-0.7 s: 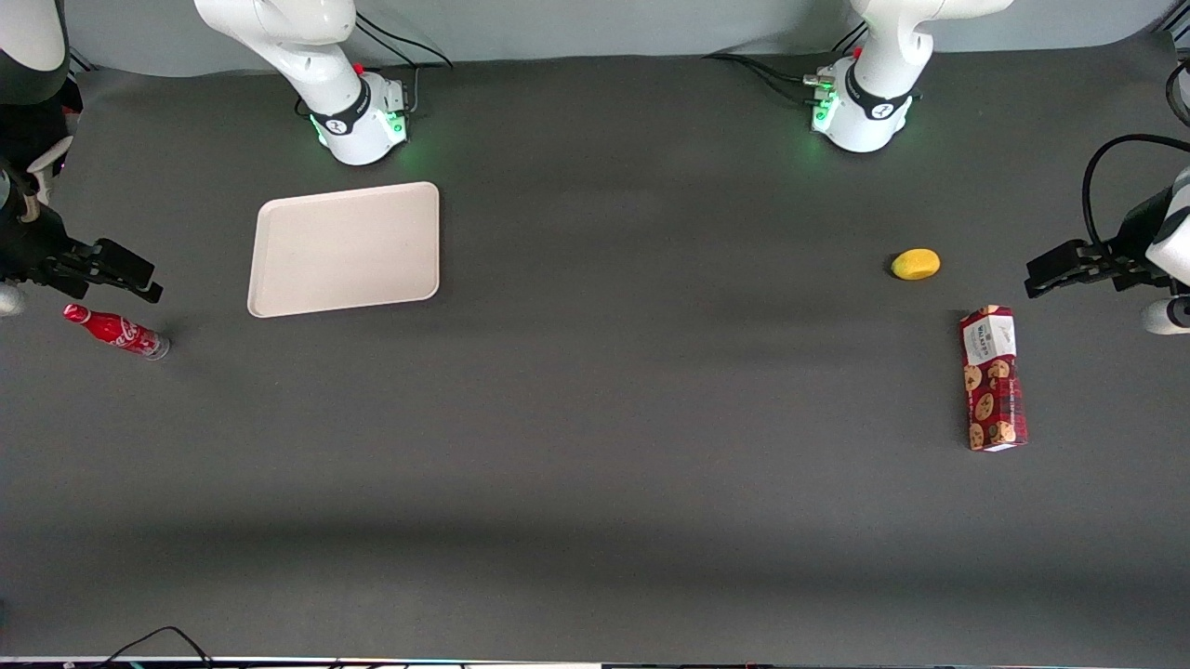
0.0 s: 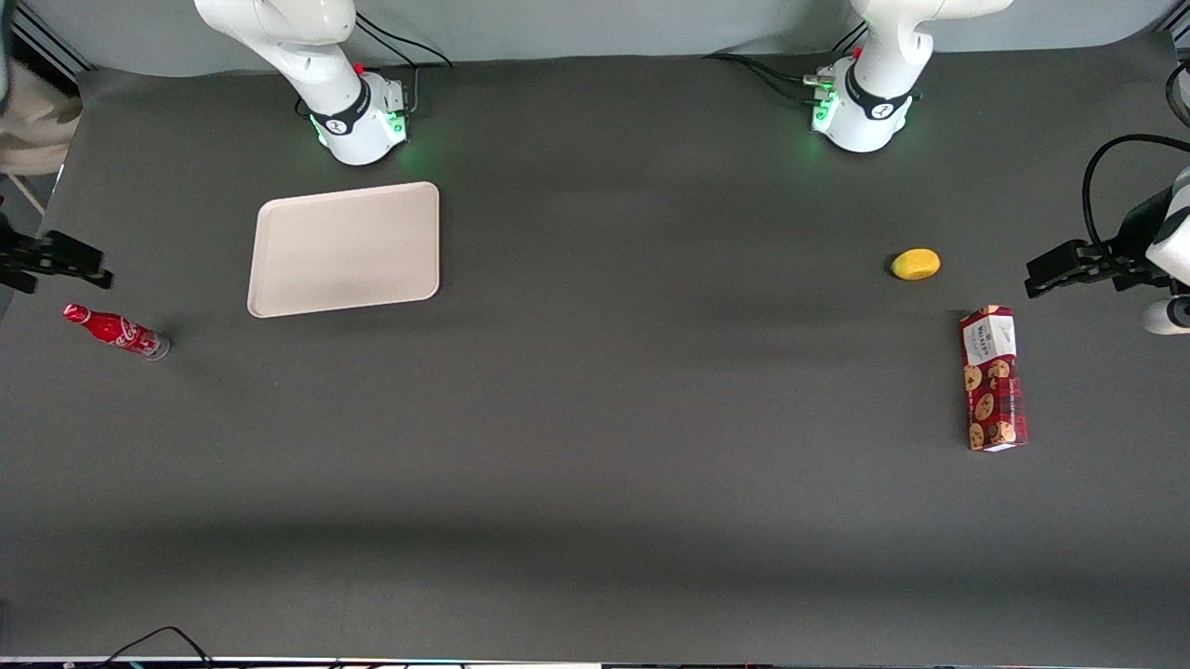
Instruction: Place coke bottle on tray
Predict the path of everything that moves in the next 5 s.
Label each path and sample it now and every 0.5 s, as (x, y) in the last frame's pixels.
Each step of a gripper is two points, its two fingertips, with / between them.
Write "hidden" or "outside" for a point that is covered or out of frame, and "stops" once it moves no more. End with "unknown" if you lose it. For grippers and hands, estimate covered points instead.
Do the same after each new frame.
red coke bottle: (119, 333) (119, 333) (119, 333) (119, 333) (119, 333) (119, 333) (119, 333) (118, 333) (98, 335) (20, 299) (80, 255)
gripper: (38, 286)/(107, 282) outside/(19, 270) (12, 304)/(70, 299) (35, 308)/(87, 302) (53, 317)/(104, 311) (67, 325)/(110, 320) (82, 326)/(108, 323) (86, 326)/(105, 324) (59, 329)/(79, 326) outside (15, 238)/(39, 238)

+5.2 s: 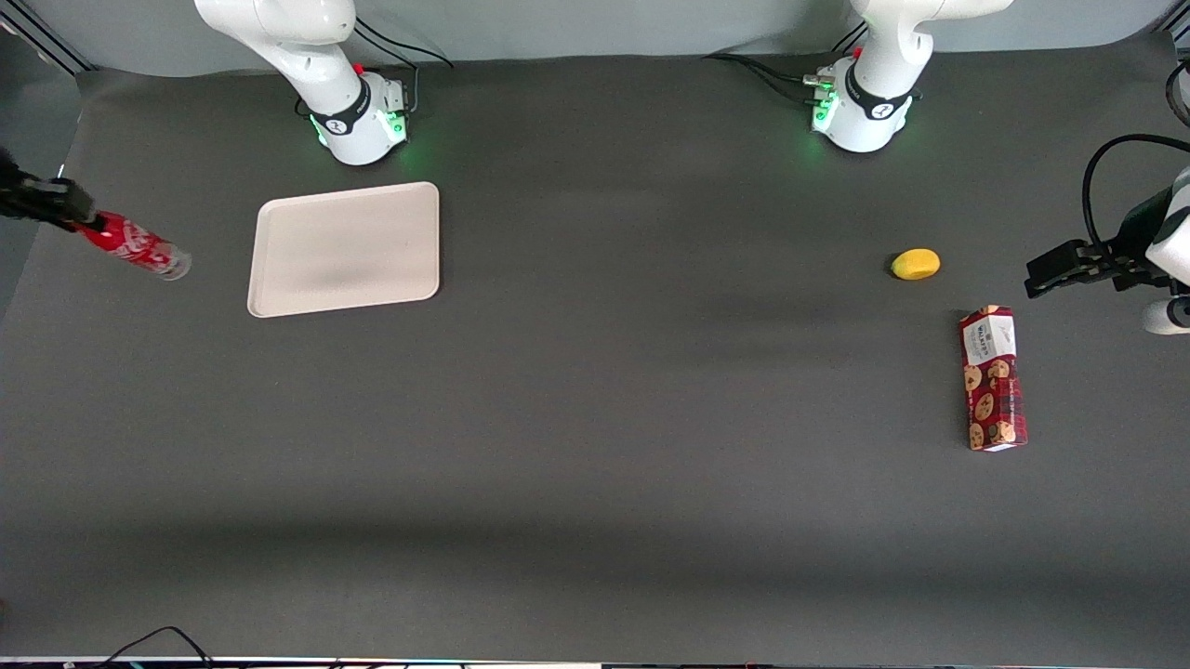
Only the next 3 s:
red coke bottle: (132, 242) (222, 249) (253, 256) stops
gripper: (83, 227)/(107, 227) (184, 235)/(203, 236) (220, 243)/(238, 243) (225, 244)/(243, 244) (199, 248)/(245, 247) (90, 264)/(146, 267) (5, 280)/(77, 279)

